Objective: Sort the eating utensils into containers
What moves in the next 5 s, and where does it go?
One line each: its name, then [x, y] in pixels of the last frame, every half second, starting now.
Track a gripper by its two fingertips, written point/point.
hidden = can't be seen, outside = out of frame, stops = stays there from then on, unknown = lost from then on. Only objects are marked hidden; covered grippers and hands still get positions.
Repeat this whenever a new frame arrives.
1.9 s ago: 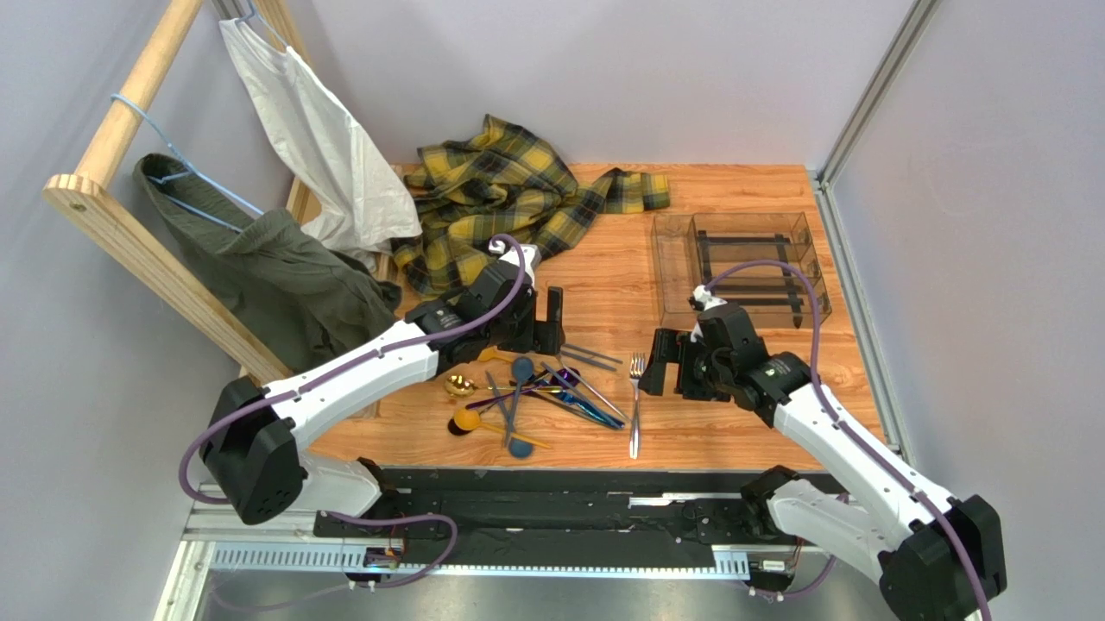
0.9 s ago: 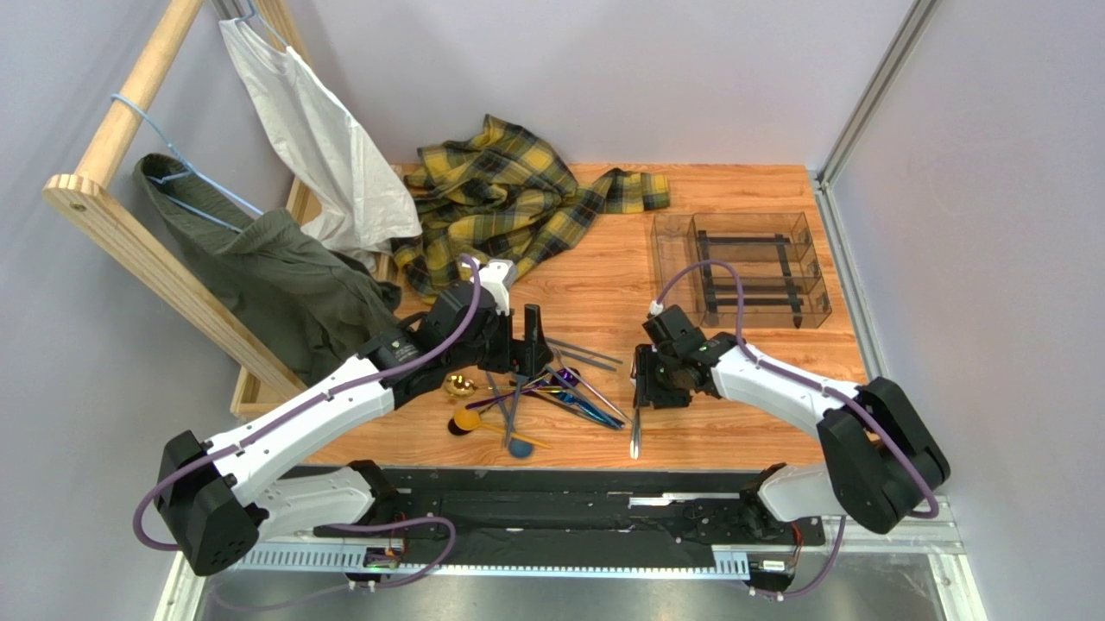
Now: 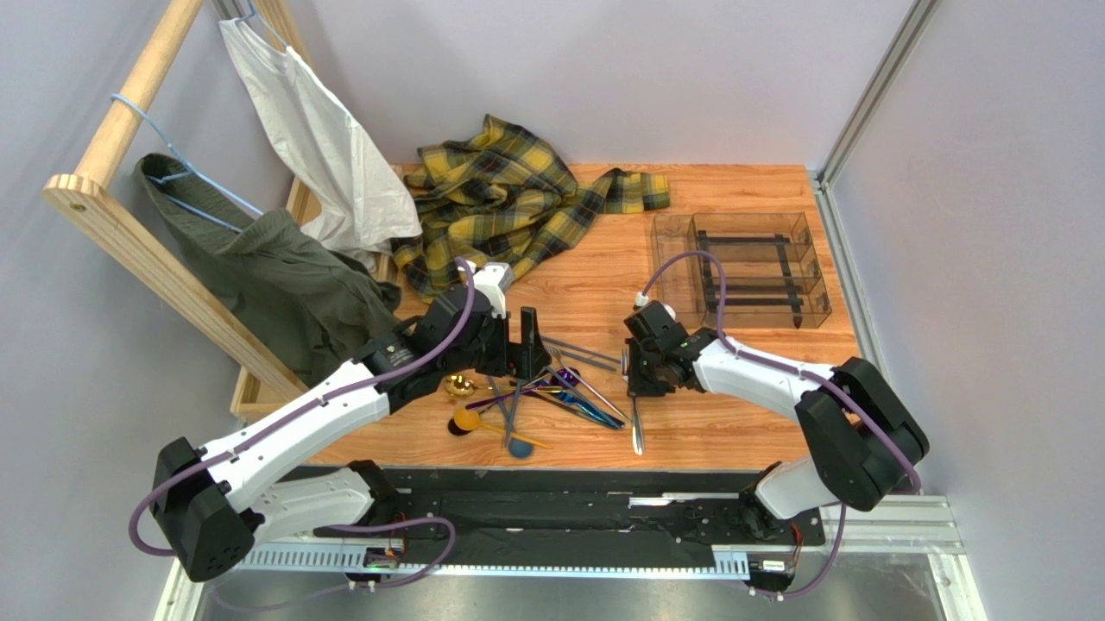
silver fork: [632, 402] [647, 400] [649, 366] [671, 337] [683, 299] [704, 264] [697, 256] [685, 256] [681, 268] [676, 278] [675, 279]
robot's left gripper: [507, 352]/[549, 359] [507, 351]/[549, 358] [507, 351]/[549, 358] [507, 354]/[549, 361] [504, 360]/[546, 367] [500, 358]/[542, 365] [484, 359]/[528, 366] [477, 358]/[522, 367] stops
robot's right gripper: [632, 391]/[632, 391] [645, 390]/[645, 390] [649, 361]/[649, 361] [672, 328]/[672, 328] [684, 291]/[684, 291] [708, 254]/[708, 254] [702, 243]/[702, 243] [688, 240]/[688, 240] [683, 254]/[683, 254] [683, 266]/[684, 266] [677, 268]/[685, 269]

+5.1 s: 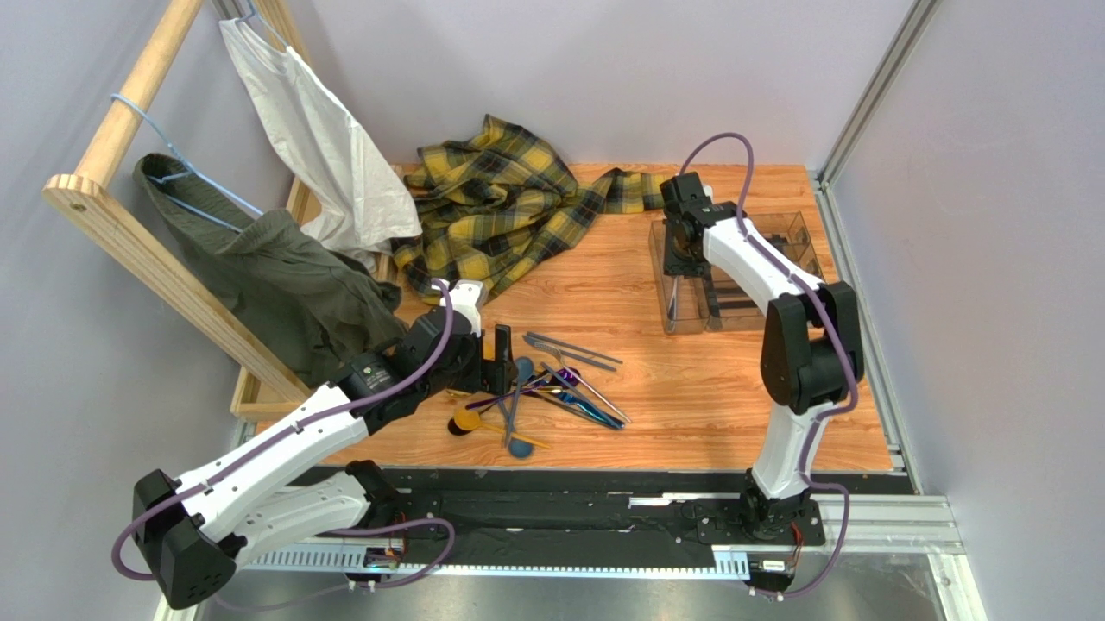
robot's left gripper: [471, 363]/[516, 370] [478, 368]/[521, 376] [480, 369]/[523, 377] [481, 372]/[524, 380] [488, 371]/[532, 374] [488, 371]/[532, 370] [488, 370]/[531, 364] [494, 378]/[536, 373] stops
robot's right gripper: [678, 274]/[687, 274] [693, 319]/[701, 320] [684, 342]/[684, 342] [679, 328]/[679, 328] [659, 349]/[664, 349] [641, 372]/[680, 372] [620, 374]/[660, 371] [579, 377]/[605, 370] [577, 386]/[593, 381] [585, 382]/[586, 382] [585, 378]/[585, 378]

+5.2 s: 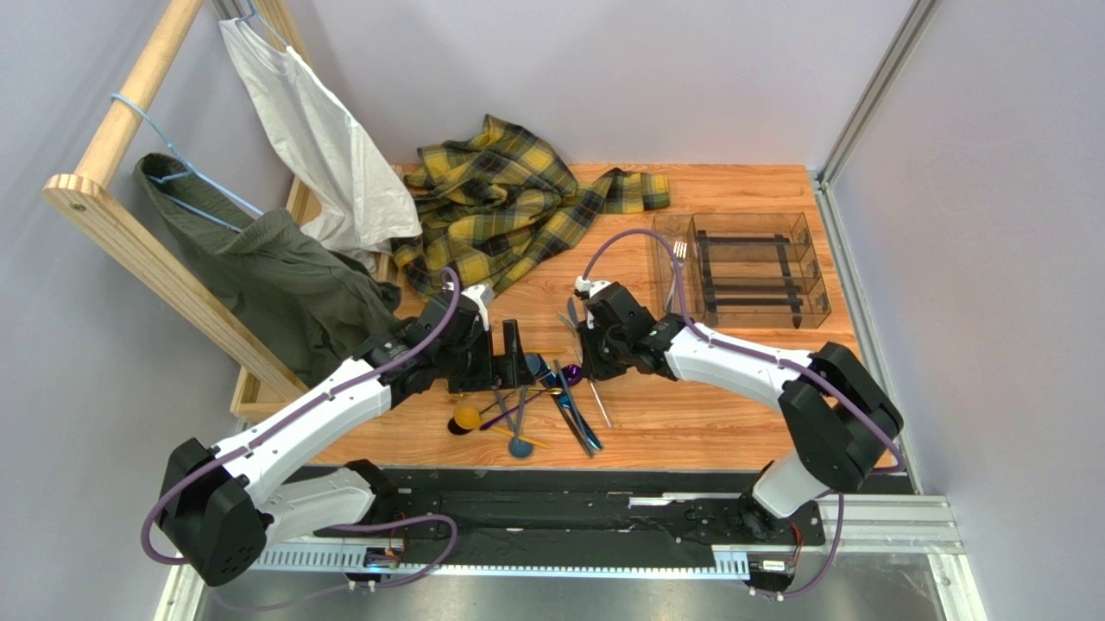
slim silver fork: [591, 374] [596, 349] [631, 319] [650, 304] [667, 279] [680, 262] [677, 266] stops
robot's right gripper: [585, 372]/[585, 372] [592, 357]/[592, 357] [635, 324]/[635, 324] [646, 313]/[646, 313] [674, 279]/[674, 279] [683, 255]/[683, 255] [691, 254]/[691, 254] [690, 251]/[690, 251] [685, 254]/[685, 254] [680, 258]/[684, 258] [676, 257]/[694, 258]

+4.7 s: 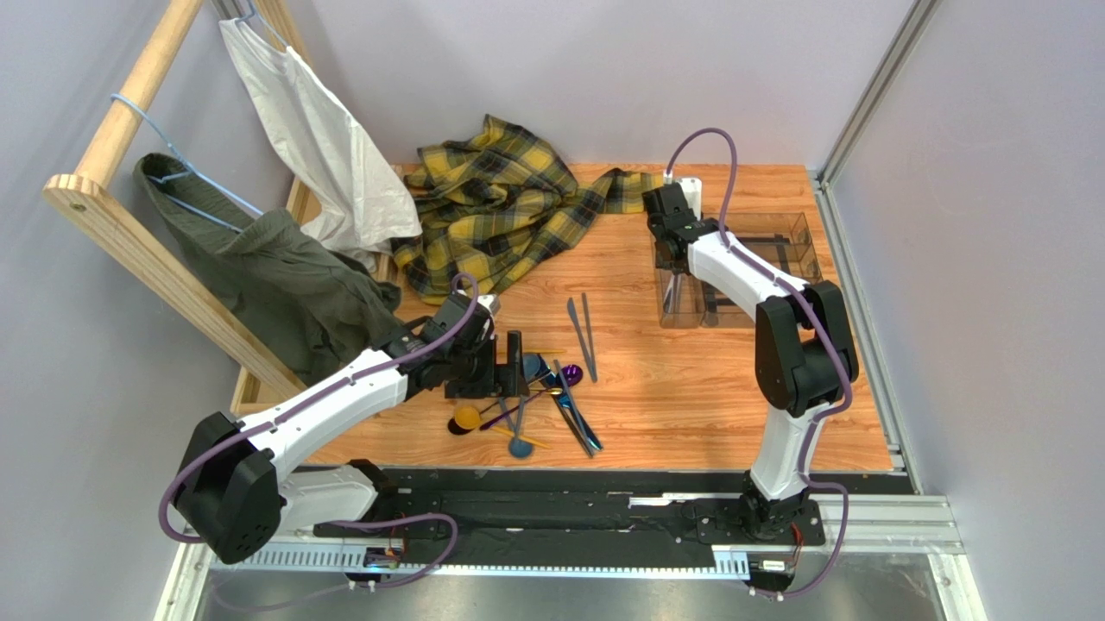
blue-gray plastic spoon: [525, 392] [525, 392] [525, 392] [525, 392] [525, 392] [525, 392] [525, 392] [526, 392] [528, 393] [534, 390] [561, 387]
robot's left gripper: [484, 395]/[527, 393] [480, 394]/[523, 393] [472, 387]/[515, 388] [481, 400]/[522, 402] [491, 382]/[528, 386] [514, 397]/[543, 402] [514, 402]/[540, 407] [513, 408]/[529, 412] [521, 407]/[521, 407] [520, 402]/[520, 402] [559, 402]/[559, 402]
robot's right gripper: [676, 259]/[690, 260] [679, 241]/[703, 243] [696, 286]/[720, 290] [690, 361]/[711, 363] [676, 372]/[695, 375] [676, 376]/[693, 379] [677, 382]/[693, 385] [676, 386]/[692, 389] [676, 386]/[692, 389] [667, 386]/[685, 391] [647, 379]/[672, 385]

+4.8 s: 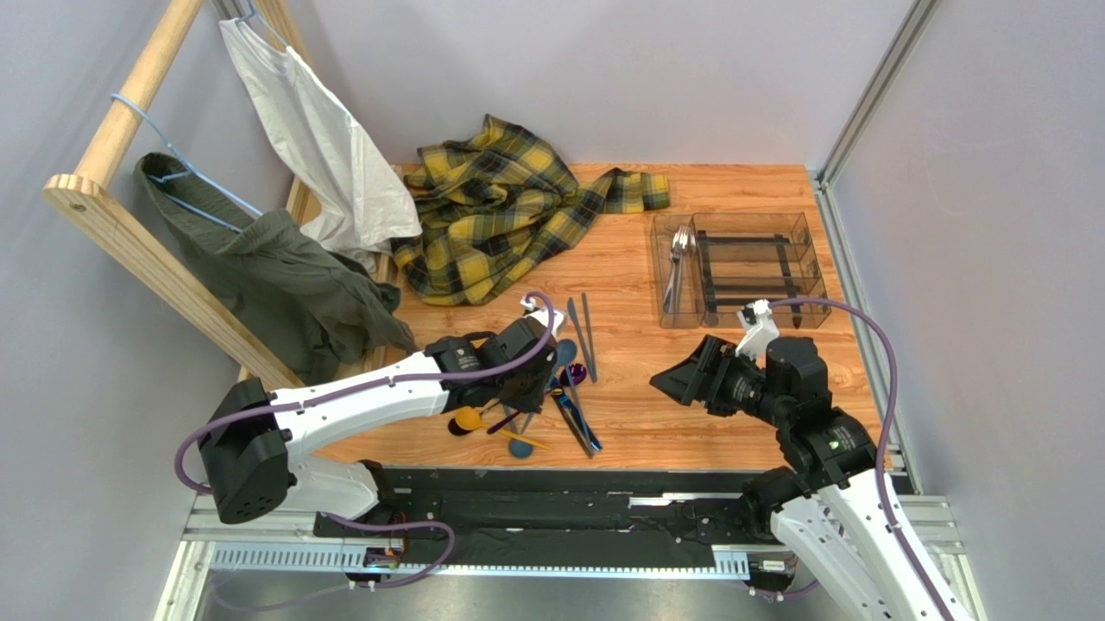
blue-gray plastic spoon: [547, 383] [592, 395] [614, 407] [616, 409] [618, 410] [625, 405] [630, 392] [646, 349] [676, 282] [706, 220] [728, 211]
robot's left gripper: [541, 399]/[541, 399] [583, 414]/[583, 414] [603, 424]/[603, 424] [594, 415]/[606, 427] [573, 397]/[610, 432] [552, 380]/[590, 406] [534, 373]/[565, 389] [538, 387]/[565, 403] [521, 390]/[547, 410] [499, 383]/[529, 406] [494, 388]/[525, 413]
robot's right gripper: [653, 380]/[679, 387] [642, 380]/[663, 387] [646, 382]/[652, 385] [652, 388]/[653, 388] [655, 388]/[655, 388] [660, 388]/[661, 388] [667, 375]/[667, 375] [679, 332]/[679, 332] [719, 271]/[719, 271] [750, 210]/[750, 210] [773, 201]/[774, 201]

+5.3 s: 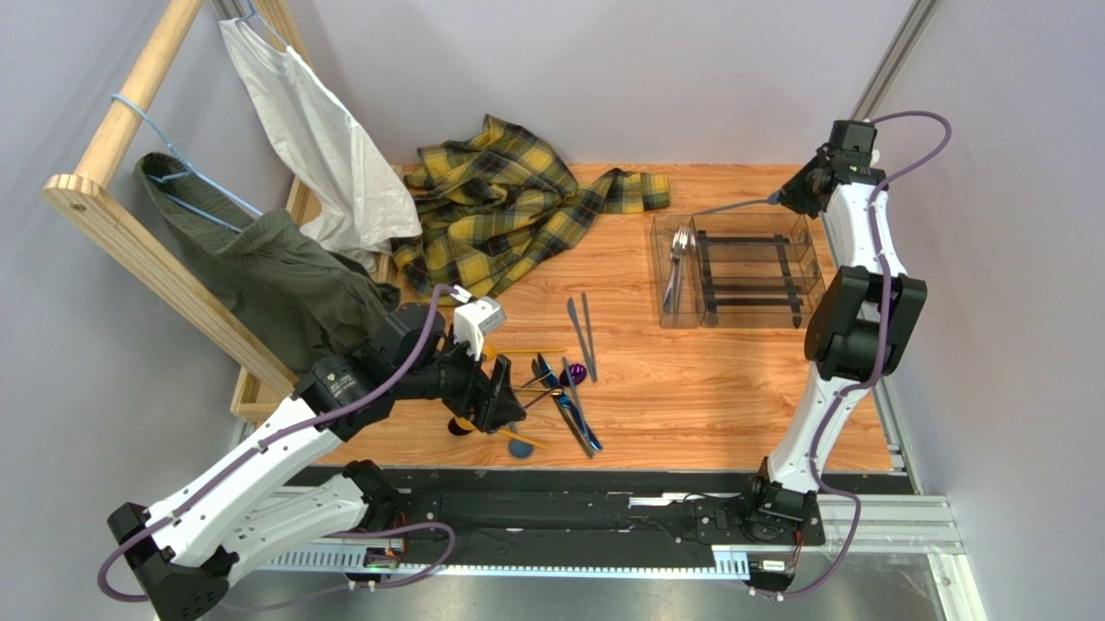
blue-gray plastic spoon: [741, 205] [746, 219] [748, 228] [746, 238] stops
robot's right gripper: [787, 199]/[787, 199] [788, 214]/[789, 214] [783, 224]/[783, 224] [776, 222]/[783, 230] [766, 195]/[784, 217] [743, 185]/[765, 209] [722, 258]/[745, 278] [716, 294]/[741, 312] [704, 321]/[727, 337] [700, 329]/[723, 344] [698, 331]/[720, 346]

